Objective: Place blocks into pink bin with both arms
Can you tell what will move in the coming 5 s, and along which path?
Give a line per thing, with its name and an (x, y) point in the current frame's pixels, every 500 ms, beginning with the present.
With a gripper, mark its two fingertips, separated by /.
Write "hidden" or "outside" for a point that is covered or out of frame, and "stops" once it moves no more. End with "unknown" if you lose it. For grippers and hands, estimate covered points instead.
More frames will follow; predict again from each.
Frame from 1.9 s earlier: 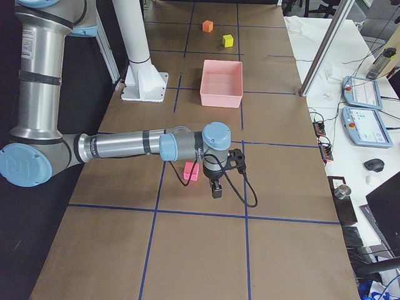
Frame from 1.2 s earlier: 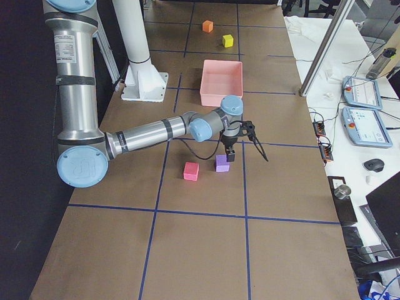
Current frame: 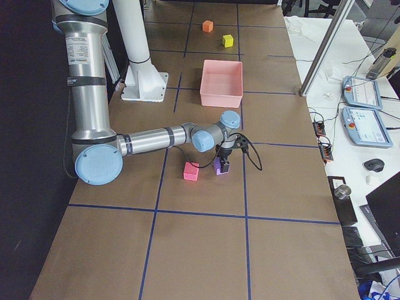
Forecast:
purple block: (221, 166) (226, 153) (231, 141) (229, 126) (222, 109) (216, 93) (218, 90) stops
robot's left gripper: outside outside outside outside outside outside outside outside (232, 2)/(230, 7) (227, 18)/(228, 23) (225, 29)/(228, 34)
robot's right gripper: (219, 157)/(222, 172) (218, 161)/(221, 171) (224, 145)/(227, 154) (233, 108)/(233, 116) (224, 81)/(223, 88) (216, 76)/(214, 84) (221, 73)/(218, 84) (233, 77)/(233, 89) (244, 96)/(248, 109) (247, 125)/(256, 140) (243, 145)/(254, 160)

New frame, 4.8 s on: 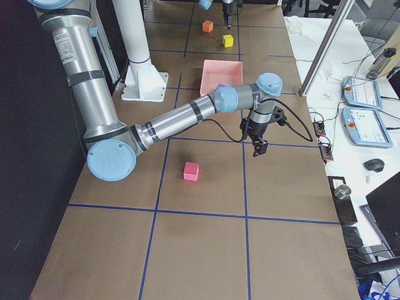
yellow block: (227, 41) (227, 41) (228, 41) (229, 40) (231, 40) (231, 45) (232, 54) (231, 65) (231, 76) stops
robot's left gripper: (225, 24)/(228, 30) (225, 33)/(228, 38) (224, 36)/(227, 42) (224, 38)/(227, 45) (225, 40)/(227, 44) (232, 45)/(233, 48) (231, 55)/(231, 59) (227, 62)/(227, 67) (224, 62)/(223, 71) stops
robot's right gripper: (244, 139)/(255, 154) (241, 148)/(252, 164) (240, 149)/(251, 165) (239, 150)/(250, 166) (239, 150)/(250, 166) (239, 148)/(250, 165) (239, 146)/(250, 162) (238, 144)/(248, 161) (226, 142)/(232, 159) (207, 149)/(209, 166) (194, 158)/(194, 174)

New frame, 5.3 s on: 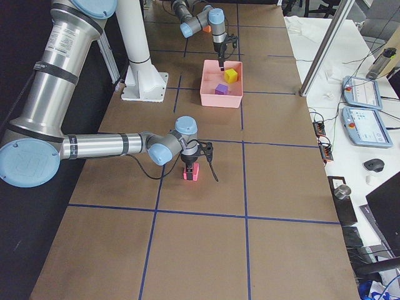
pink block: (191, 171) (191, 170) (191, 169) (191, 170) (192, 171) (192, 171) (192, 171) (194, 166) (196, 159) (211, 132) (214, 106)
robot's left gripper: (223, 63)/(223, 71) (223, 63)/(223, 71) (223, 63)/(223, 71) (223, 63)/(223, 71) (223, 63)/(223, 71) (223, 63)/(223, 71) (223, 63)/(222, 72) (222, 64)/(221, 72) (222, 63)/(221, 72) (225, 55)/(223, 63) (231, 37)/(226, 44)
robot's right gripper: (191, 163)/(191, 178) (190, 164)/(191, 180) (191, 162)/(191, 177) (191, 160)/(192, 175) (191, 158)/(192, 173) (191, 160)/(192, 176) (190, 164)/(191, 179) (192, 166)/(193, 178) (195, 157)/(196, 167) (211, 130)/(212, 139) (221, 93)/(221, 102)

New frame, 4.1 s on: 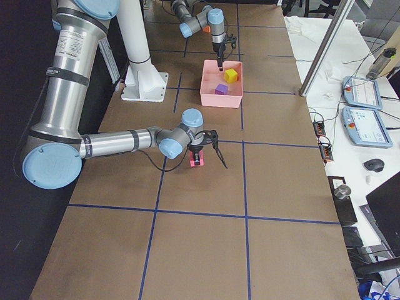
pink block: (196, 158) (215, 126) (214, 101) (212, 76) (213, 80) (213, 85) stops
robot's left gripper: (223, 63)/(222, 71) (226, 52)/(223, 59) (232, 34)/(227, 40) (234, 17)/(228, 22) (230, 15)/(224, 20) (222, 14)/(217, 19) (216, 14)/(211, 19) (213, 15)/(209, 20) (211, 19)/(206, 23) (208, 22)/(203, 27) (206, 26)/(202, 29)
robot's right gripper: (197, 153)/(198, 163) (215, 122)/(216, 132) (221, 88)/(220, 96) (214, 73)/(212, 81) (212, 67)/(209, 77) (217, 68)/(215, 78) (221, 77)/(220, 89) (220, 81)/(220, 92) stops

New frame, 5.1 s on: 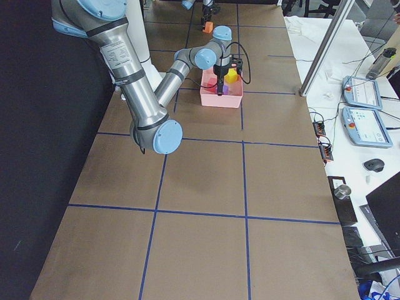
orange block: (208, 27) (212, 28) (216, 32) (220, 38) (222, 45) (218, 56) (214, 67) (212, 73) stops
robot's left gripper: (206, 26)/(203, 29) (210, 28)/(207, 31) (218, 30)/(216, 32) (225, 34)/(223, 37) (217, 46)/(217, 50) (212, 53)/(212, 60) (213, 50)/(213, 58) (222, 34)/(219, 42) (230, 9)/(225, 15) outside/(218, 5) outside/(215, 2)
robot's right gripper: (220, 84)/(220, 95) (221, 83)/(220, 95) (224, 88)/(225, 100) (228, 106)/(232, 118) (228, 125)/(235, 140) (227, 130)/(234, 145) (225, 134)/(232, 149) (222, 148)/(229, 165) (213, 169)/(221, 188) (208, 179)/(214, 199) (208, 179)/(214, 199)

